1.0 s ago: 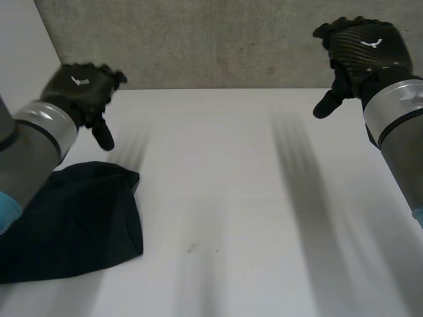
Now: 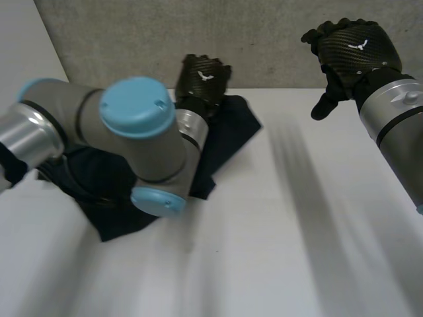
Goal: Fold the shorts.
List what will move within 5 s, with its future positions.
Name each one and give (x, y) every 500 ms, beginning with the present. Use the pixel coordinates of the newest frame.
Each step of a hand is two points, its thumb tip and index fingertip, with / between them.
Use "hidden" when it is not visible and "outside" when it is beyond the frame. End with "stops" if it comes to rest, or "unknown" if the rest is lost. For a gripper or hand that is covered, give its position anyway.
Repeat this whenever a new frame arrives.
dark shorts: (152, 166) (162, 180) (159, 167) (152, 135) (246, 169) (246, 169) (238, 144) (217, 82) (225, 78) (225, 167) (225, 189)
left robot hand: (223, 104)/(229, 71) (162, 143)/(179, 92) (97, 126)/(113, 94) (107, 74)/(114, 49) (313, 197)/(333, 166) (188, 131)/(213, 62) (159, 132)/(170, 89) (152, 58)/(166, 34) (115, 32)/(131, 15) (153, 131)/(163, 115) (145, 185)/(153, 157)
right robot hand: (315, 117)/(303, 40) (317, 125)/(305, 53) (308, 142)/(294, 77) (307, 144)/(293, 80) (335, 118)/(332, 47) (311, 137)/(301, 71) (277, 116)/(262, 74) (301, 48)/(289, 23) outside (276, 156)/(268, 137) (276, 158)/(267, 140)

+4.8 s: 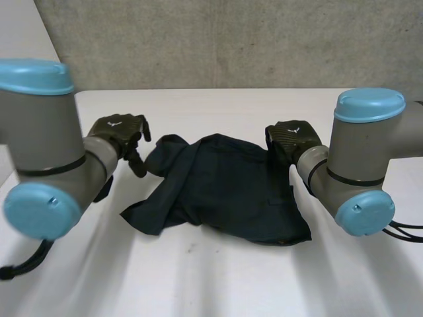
dark shorts: (225, 189) (225, 189) (211, 158) (172, 79) (199, 157) (206, 196) stops
left robot hand: (141, 174)/(149, 139) (149, 201)/(159, 184) (122, 112)/(130, 91) outside (134, 103)/(137, 86) (141, 115)/(145, 76) (151, 221)/(160, 160) (155, 289)/(165, 237) (155, 300)/(165, 258) (157, 307)/(170, 266) (153, 288)/(163, 254)
right robot hand: (278, 158)/(269, 140) (274, 158)/(265, 140) (286, 111)/(276, 90) outside (282, 104)/(273, 83) (284, 125)/(271, 85) (299, 194)/(279, 147) (308, 223)/(288, 188) (309, 220)/(291, 189) stops

